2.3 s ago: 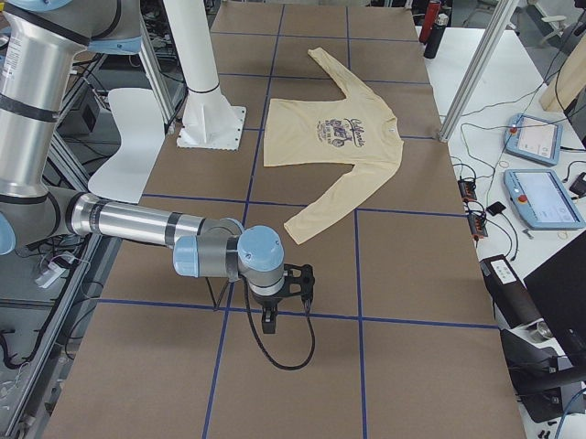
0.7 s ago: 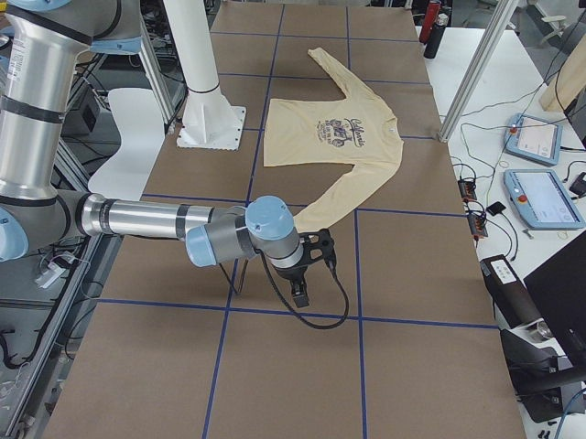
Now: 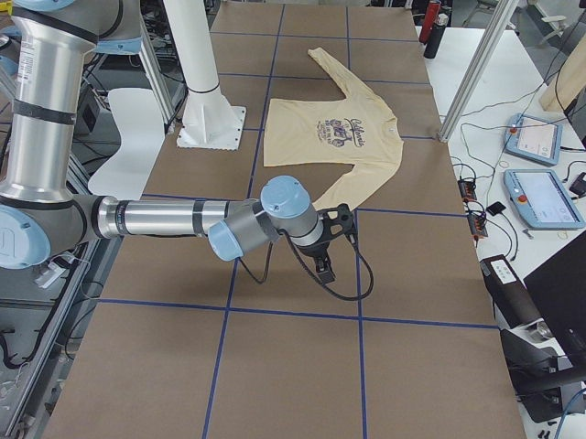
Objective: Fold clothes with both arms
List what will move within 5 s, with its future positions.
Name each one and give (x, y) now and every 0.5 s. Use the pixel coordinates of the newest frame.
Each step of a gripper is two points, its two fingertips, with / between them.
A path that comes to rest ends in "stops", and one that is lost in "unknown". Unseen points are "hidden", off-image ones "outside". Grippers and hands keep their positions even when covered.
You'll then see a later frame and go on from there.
robot's right gripper: (323, 246)/(331, 277) (333, 214)/(338, 241) (327, 207)/(326, 232) (310, 217)/(310, 239) (304, 228)/(304, 243) (303, 235)/(303, 248) (301, 236)/(301, 248) (300, 240)/(301, 243) (301, 234)/(301, 235) (319, 213)/(319, 214) (351, 174)/(351, 175)

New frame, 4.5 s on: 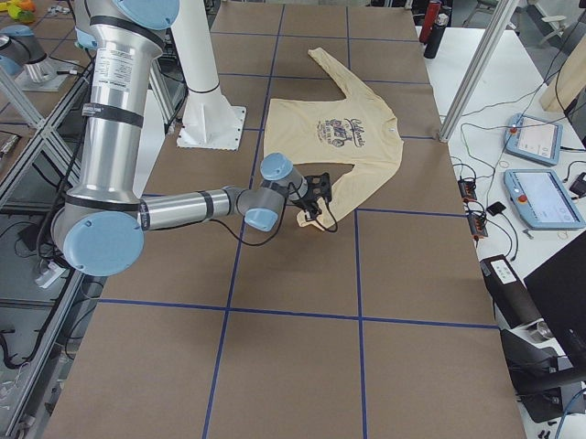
pale yellow long-sleeved shirt: (337, 141) (336, 137) (336, 133) (335, 129) (334, 127) stops
robot's left gripper: outside outside outside outside outside outside outside outside outside outside/(352, 5) (346, 16)/(339, 24)
robot's right gripper: (320, 212)/(320, 212) (352, 173)/(352, 173) (369, 127)/(369, 127) (376, 94)/(376, 95) (368, 75)/(368, 76) (359, 75)/(359, 75) (360, 68)/(360, 70) (364, 52)/(363, 64) (377, 50)/(375, 63) (383, 81)/(384, 95) (363, 130)/(370, 147)

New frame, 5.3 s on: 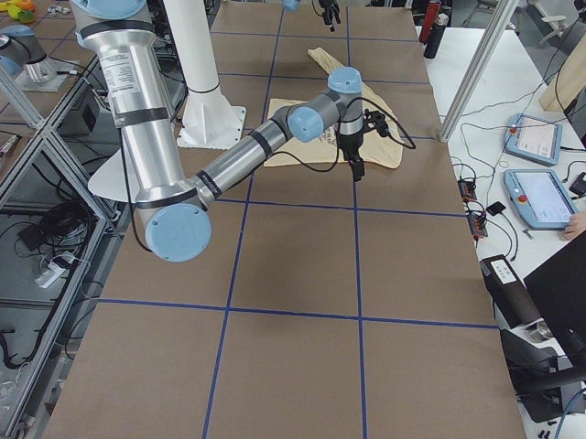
robot's left gripper: (339, 25)/(333, 33) (332, 37)/(327, 44) (328, 44)/(324, 50) (326, 46)/(322, 51) (323, 45)/(320, 49) (322, 46)/(320, 49) (322, 46)/(320, 50) (320, 48)/(318, 51) stops
robot's right gripper: (347, 161)/(357, 180) (334, 190)/(346, 213) stops

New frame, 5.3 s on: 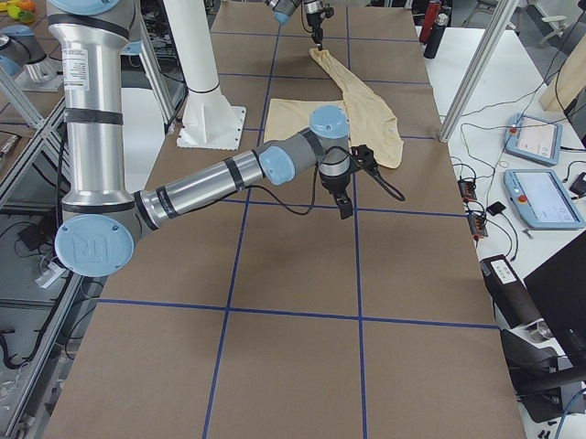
robot's left gripper: (321, 52)/(321, 52) (343, 52)/(343, 52) (357, 51)/(357, 51) (362, 67)/(362, 67) (368, 92)/(368, 92) (369, 122)/(369, 122) (373, 137)/(373, 137) (370, 133)/(374, 140) (358, 119)/(361, 128) (333, 83)/(330, 90) (317, 70)/(313, 76)
robot's right gripper: (333, 194)/(344, 217) (333, 195)/(344, 218) (333, 196)/(344, 219) (334, 197)/(345, 220) (334, 198)/(344, 221) (334, 198)/(344, 222) (334, 199)/(345, 222) (335, 198)/(345, 221) (339, 186)/(347, 211) (332, 163)/(336, 187) (310, 145)/(310, 166)

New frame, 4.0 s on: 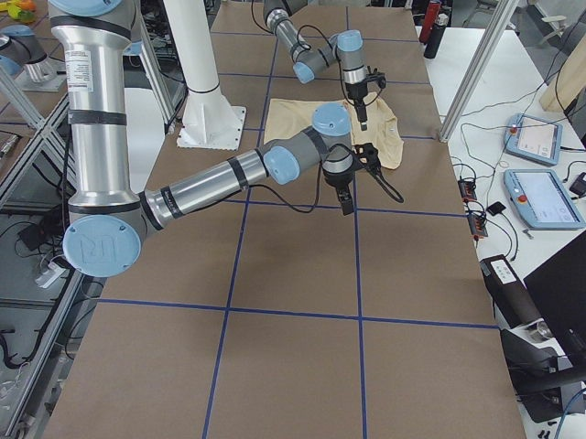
robot's left gripper: (360, 121)/(363, 130) (334, 85)/(331, 92) (318, 70)/(314, 76) (302, 78)/(299, 85) (286, 89)/(285, 95) (279, 96)/(278, 101) (275, 99)/(274, 103) stops
robot's right gripper: (338, 188)/(347, 212) (333, 165)/(337, 189) (312, 146)/(312, 166) (288, 139)/(286, 159) (280, 141)/(275, 159) (279, 140)/(274, 159) stops

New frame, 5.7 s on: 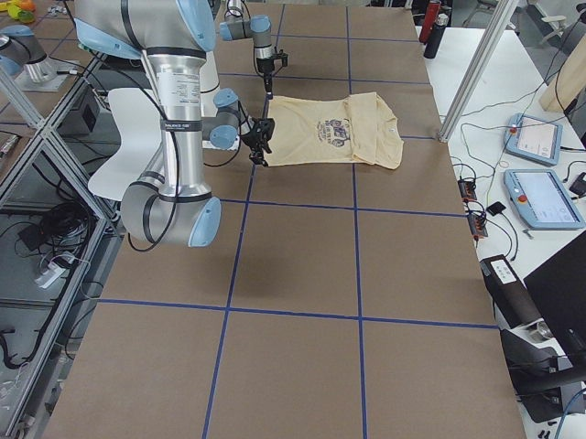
pale yellow long-sleeved shirt: (333, 131) (333, 131) (333, 131) (333, 131) (333, 131) (333, 131) (332, 128) (313, 123) (301, 124) (301, 128) (309, 129)
robot's left gripper: (271, 100)/(271, 101) (271, 100)/(271, 101) (271, 100)/(271, 101) (271, 100)/(271, 101) (271, 100)/(271, 101) (271, 100)/(271, 101) (269, 94)/(269, 94) (258, 74)/(258, 74) (238, 59)/(238, 59) (260, 71)/(260, 71) (292, 72)/(292, 72)
robot's right gripper: (270, 153)/(266, 166) (269, 158)/(266, 168) (269, 160)/(266, 169) (268, 161)/(266, 170) (268, 160)/(266, 166) (268, 162)/(268, 163) (270, 151)/(270, 152) (249, 133)/(249, 133) (229, 113)/(228, 113) (263, 121)/(263, 122) (296, 123)/(296, 123)

